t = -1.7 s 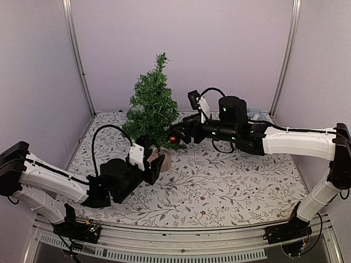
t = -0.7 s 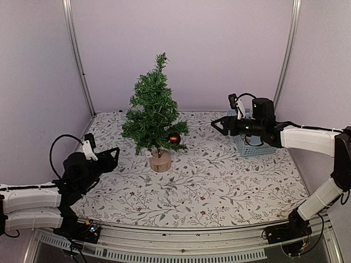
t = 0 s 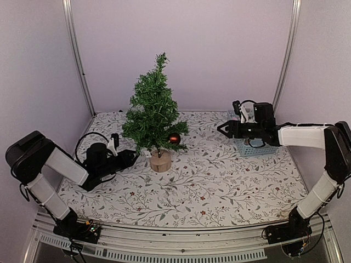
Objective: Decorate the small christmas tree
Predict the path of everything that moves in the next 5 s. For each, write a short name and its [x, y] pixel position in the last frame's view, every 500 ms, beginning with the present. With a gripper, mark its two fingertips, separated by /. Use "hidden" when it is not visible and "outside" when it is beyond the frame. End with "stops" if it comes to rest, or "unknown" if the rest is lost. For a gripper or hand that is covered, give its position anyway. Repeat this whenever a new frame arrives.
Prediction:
white cotton boll ornament: hidden hidden hidden hidden hidden [253, 122] [252, 122] [252, 120] [249, 116] [234, 113] [195, 144]
robot's left gripper: [134, 155]/[139, 153] [137, 152]/[142, 150] [138, 152]/[143, 150] [139, 151]/[143, 149] [139, 151]/[143, 149] [139, 152]/[144, 150] [138, 153]/[143, 150] [135, 151]/[140, 149] [115, 145]/[120, 142] [107, 122]/[113, 122] [155, 142]/[158, 152]
robot's right gripper: [219, 128]/[226, 128] [242, 115]/[250, 117] [235, 117]/[242, 119] [235, 126]/[241, 128] [247, 119]/[255, 121] [250, 114]/[257, 116] [251, 123]/[254, 123] [253, 125]/[253, 125] [250, 121]/[251, 122] [232, 120]/[232, 119] [192, 154]/[192, 153]

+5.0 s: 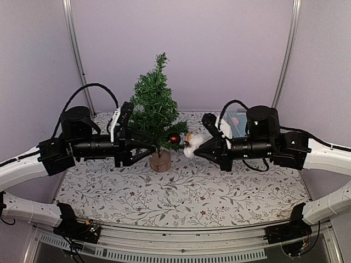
white cotton boll ornament: [195, 144] [185, 150] [175, 155] [168, 161] [163, 166] [156, 158] [128, 128] [111, 117] [117, 116] [121, 113] [125, 123]
robot's left gripper: [153, 140]/[155, 149] [166, 152]/[167, 161] [163, 147]/[165, 155] [159, 149]/[160, 154] [164, 155]/[164, 156] [157, 149]/[157, 149] [117, 117]/[117, 117] [102, 116]/[102, 116] [109, 112]/[109, 112] [112, 111]/[112, 111] [117, 122]/[117, 122]
robot's right gripper: [195, 152]/[195, 151] [175, 164]/[175, 163] [174, 163]/[175, 162] [173, 164]/[174, 163] [171, 168]/[172, 167] [170, 171]/[173, 154] [170, 163]/[179, 140] [180, 136]/[193, 118] stops

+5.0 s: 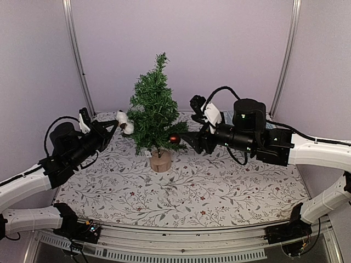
white cotton boll ornament: [125, 123] [127, 123] [130, 124] [133, 123] [133, 122] [131, 120] [130, 120] [133, 121] stops
robot's left gripper: [117, 122]/[117, 122] [122, 120]/[122, 120] [126, 123]/[126, 123] [130, 122]/[130, 122] [128, 120]/[131, 118] [120, 125]/[127, 121] [112, 123]/[119, 119] [121, 123]/[127, 120] [124, 122]/[134, 117] [105, 122]/[114, 114] [109, 157]/[116, 149]
robot's right gripper: [180, 133]/[193, 117] [180, 133]/[193, 117] [180, 134]/[193, 118] [180, 134]/[193, 118] [180, 134]/[193, 118] [180, 134]/[193, 118] [180, 134]/[193, 118] [180, 134]/[194, 118] [183, 135]/[196, 120] [199, 126]/[211, 117] [213, 127]/[221, 127]

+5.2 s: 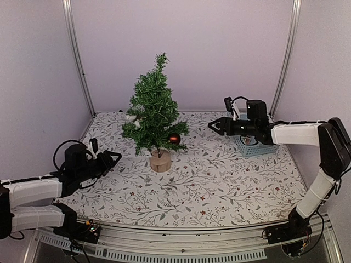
small green christmas tree: [154, 117] [154, 117] [156, 116] [164, 114] [167, 113] stops
white cotton boll ornament: [134, 121] [134, 121] [135, 119] [140, 111] hidden hidden hidden hidden hidden hidden hidden
red berry sprig: [248, 135] hidden hidden hidden hidden hidden [248, 135] [248, 135] [249, 135] [251, 135] [251, 124]
robot's left gripper: [116, 162]/[121, 156] [135, 167]/[141, 162] [149, 162]/[151, 160] [156, 156]/[158, 154] [160, 150]/[162, 148] [144, 152]/[147, 148] [140, 145]/[144, 142] [138, 147]/[142, 143] [137, 146]/[141, 143] [137, 146]/[141, 142] [135, 144]/[140, 140]
robot's right gripper: [209, 125]/[217, 125] [199, 127]/[204, 128] [198, 129]/[201, 130] [197, 130]/[200, 131] [192, 137]/[195, 138] [211, 117]/[214, 117] [244, 116]/[250, 116] [249, 134]/[256, 135] [249, 133]/[254, 134] [251, 134]/[251, 134] [257, 111]/[257, 111]

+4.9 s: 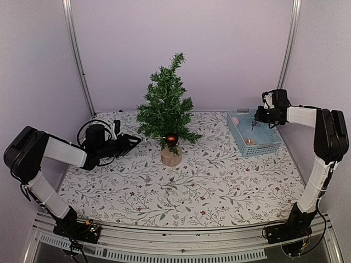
red berry sprig: [254, 125] [230, 121] [206, 117] [185, 115] [181, 121] [177, 126] [168, 126] [152, 108] [146, 90] [153, 94] [157, 95]
robot's left gripper: [136, 144]/[140, 140] [126, 133]/[131, 130] [118, 119]/[123, 121] [146, 103]/[147, 111] [169, 119]/[170, 126] [169, 119]/[170, 123] [170, 124]/[170, 124] [139, 99]/[139, 99] [142, 86]/[142, 86] [148, 91]/[148, 91] [153, 91]/[153, 91]
robot's right gripper: [256, 116]/[256, 116] [251, 88]/[251, 88] [209, 83]/[209, 82] [180, 104]/[180, 104] [170, 113]/[170, 113] [168, 117]/[168, 116] [167, 120]/[168, 110] [175, 112]/[185, 86] [179, 113]/[189, 89] [181, 110]/[192, 87] [182, 102]/[187, 89]

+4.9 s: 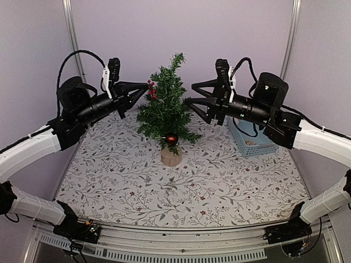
red berry sprig: [152, 89] [170, 113] [171, 113] [177, 109] [190, 89] [183, 79] [179, 84] [178, 90] [179, 91] stops
robot's left gripper: [147, 87]/[147, 87] [167, 109]/[167, 109] [168, 109]/[168, 109] [167, 102]/[170, 112] [144, 88]/[157, 104] [139, 89]/[153, 102] [136, 88]/[150, 101] [135, 89]/[149, 101] [135, 93]/[149, 105] [131, 103]/[146, 112] [126, 140]/[138, 142]
robot's right gripper: [185, 102]/[192, 87] [175, 110]/[177, 101] [173, 111]/[174, 107] [175, 107]/[175, 107] [196, 87]/[196, 87] [186, 75]/[186, 75] [182, 83]/[182, 83] [178, 90]/[180, 89] [181, 89]/[186, 85] [187, 91]/[196, 85] [213, 100]/[220, 100]

